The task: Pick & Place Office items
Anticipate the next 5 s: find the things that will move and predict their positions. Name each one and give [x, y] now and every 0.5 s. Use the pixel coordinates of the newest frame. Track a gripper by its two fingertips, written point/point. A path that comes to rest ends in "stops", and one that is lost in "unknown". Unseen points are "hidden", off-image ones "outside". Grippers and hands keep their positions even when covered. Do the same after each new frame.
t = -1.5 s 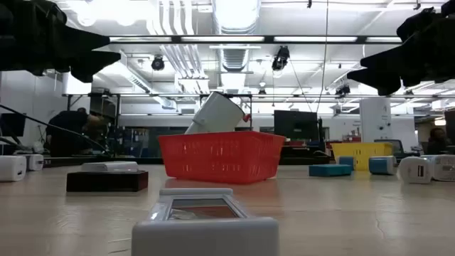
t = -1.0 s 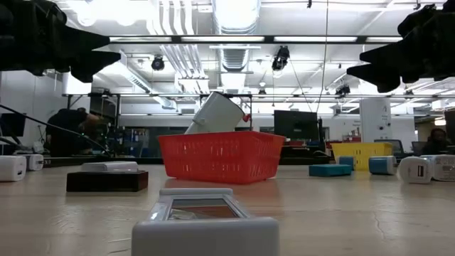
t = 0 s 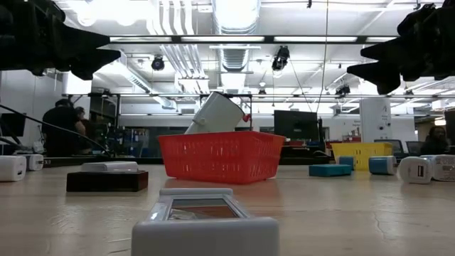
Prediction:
robot's left gripper: [122, 56]/[111, 43] [122, 55]/[111, 44] [123, 65]/[112, 55] [125, 71]/[114, 62] [125, 71]/[114, 62] [125, 71]/[114, 62] [125, 71]/[114, 62] [125, 71]/[114, 62] [125, 72]/[114, 63] [125, 73]/[114, 64] [124, 76]/[114, 67]
robot's right gripper: [361, 55]/[348, 70] [356, 57]/[347, 73] [353, 71]/[345, 85] [344, 72]/[337, 83] [344, 73]/[336, 83] [343, 73]/[336, 82] [345, 73]/[337, 83] [344, 80]/[337, 89] [343, 81]/[335, 90] [343, 82]/[335, 91] [325, 97]/[316, 102]

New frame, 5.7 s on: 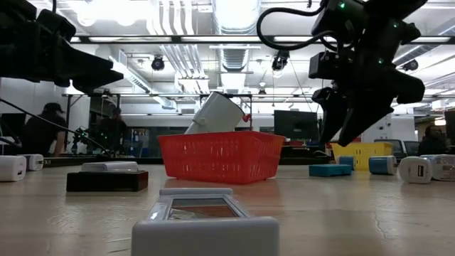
teal rectangular box: [330, 170] [330, 170] [330, 170] [330, 170] [330, 171] [330, 171] [330, 171] [319, 170] [302, 165] [281, 146] [259, 102]
robot's right gripper: [341, 144]/[325, 142] [348, 159]/[330, 155] [344, 172]/[325, 166] [341, 176]/[323, 170] [338, 177]/[321, 172] [336, 180]/[325, 177] [336, 180]/[325, 178] [317, 175]/[309, 173] [296, 167]/[292, 165] [276, 154]/[275, 151] [249, 96]/[249, 98]

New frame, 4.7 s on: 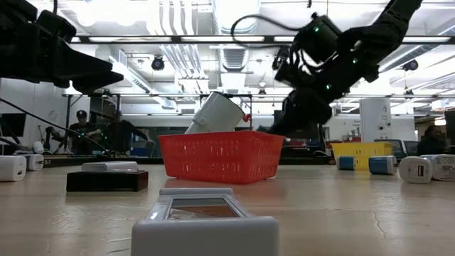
teal rectangular box: [272, 135] [251, 80] [244, 75] [237, 70] [231, 73] [220, 89] [210, 114] [220, 124] [233, 124] [239, 126] [237, 136]
robot's right gripper: [265, 134]/[265, 133] [247, 74]/[245, 78] [241, 50]/[239, 55] [231, 62]/[230, 67] [231, 64]/[229, 69] [208, 90]/[207, 94] [204, 115]/[204, 118] [215, 119]/[213, 122] [229, 123]/[226, 128] [237, 127]/[232, 132] [230, 123]/[226, 129]

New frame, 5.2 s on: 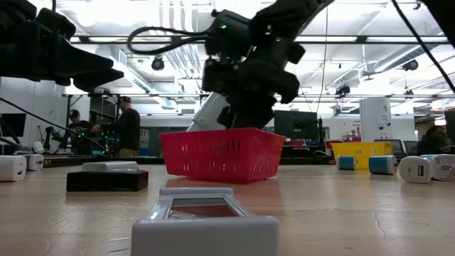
teal rectangular box: [236, 142] [232, 142] [230, 140] [228, 163] [227, 170] stops
robot's left gripper: [125, 76]/[114, 67] [125, 77]/[114, 69] [125, 77]/[114, 69] [125, 77]/[114, 69] [125, 78]/[114, 70] [125, 80]/[114, 72] [125, 86]/[113, 77] [125, 96]/[113, 87] [114, 102]/[97, 91] [91, 133]/[70, 121] [63, 132]/[33, 120]
robot's right gripper: [228, 153]/[223, 156] [222, 162]/[217, 165] [221, 159]/[214, 165] [212, 152]/[207, 157] [194, 111]/[191, 118] [158, 29]/[156, 42] outside/[196, 12] [238, 11]/[235, 23] [252, 14]/[248, 24] [283, 24]/[276, 35] [287, 33]/[279, 44]

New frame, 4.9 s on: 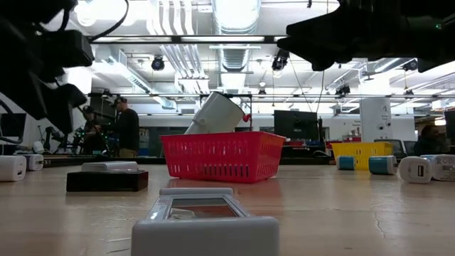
white USB charger: [11, 168] [11, 168] [11, 168] [11, 168] [11, 168] [12, 168] [20, 164] [55, 144] [90, 124] [131, 87] [165, 43]
robot's left gripper: [70, 133]/[42, 120] [29, 156]/outside [26, 162]/outside [19, 168]/outside [15, 170]/outside [12, 175]/outside [11, 175]/outside [12, 175]/outside [73, 152]/[61, 153] [145, 89]/[139, 88] [176, 53]/[172, 47]
robot's right gripper: [286, 32]/[279, 44] [290, 33]/[282, 44] [290, 33]/[282, 44] [291, 33]/[282, 44] [291, 32]/[283, 43] [291, 32]/[283, 43] [291, 32]/[283, 43] [290, 32]/[283, 43] [291, 32]/[283, 43] [291, 24]/[282, 37] [250, 36]/[247, 45]

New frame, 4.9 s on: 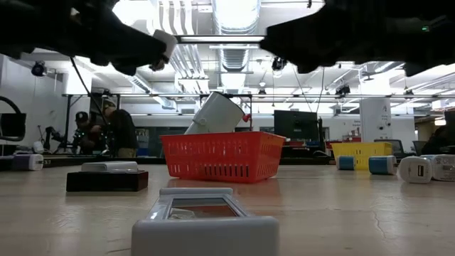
white USB charger: [163, 47] [174, 27] [183, 23] [201, 33] [202, 32] [203, 31] [202, 31] [201, 31] [199, 33] [197, 41] [197, 45]
robot's left gripper: [171, 55]/[167, 50] [183, 35]/[178, 29] [192, 31]/[189, 26] [209, 39]/[206, 35] [210, 38]/[207, 33] [211, 37]/[208, 32] [211, 38]/[209, 33] [211, 37]/[208, 32] [210, 38]/[207, 34] [207, 51]/[199, 41] [195, 81]/[179, 69]
robot's right gripper: [263, 35]/[258, 45] [222, 10]/[222, 22] [202, 10]/[202, 23] [202, 12]/[202, 25] [201, 13]/[201, 25] [200, 16]/[201, 27] [197, 24]/[198, 30] [194, 23]/[195, 28] [194, 23]/[195, 29] [194, 28]/[195, 33] [196, 38]/[198, 43]

